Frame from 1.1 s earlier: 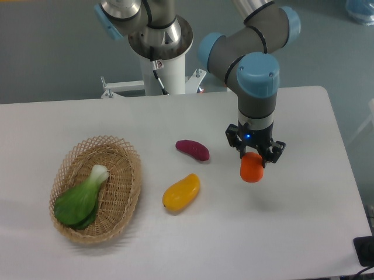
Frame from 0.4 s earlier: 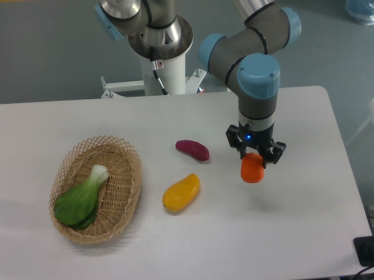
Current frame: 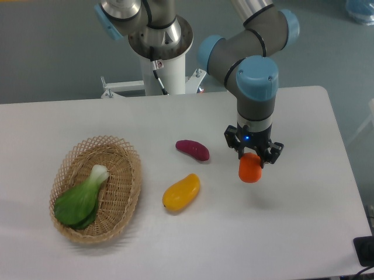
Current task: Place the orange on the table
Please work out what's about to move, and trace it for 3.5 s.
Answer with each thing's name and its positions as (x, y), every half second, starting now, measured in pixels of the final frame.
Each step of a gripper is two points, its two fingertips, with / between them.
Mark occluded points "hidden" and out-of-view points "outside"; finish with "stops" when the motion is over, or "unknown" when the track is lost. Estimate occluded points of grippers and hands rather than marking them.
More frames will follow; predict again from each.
orange: (250, 167) (245, 171) (235, 174) (226, 180) stops
gripper: (261, 165)/(244, 158) (255, 168)/(238, 161) (246, 172)/(228, 163) (237, 177)/(217, 167) (245, 178)/(217, 165) (262, 177)/(232, 165) (298, 172)/(265, 161) (311, 168)/(277, 155)

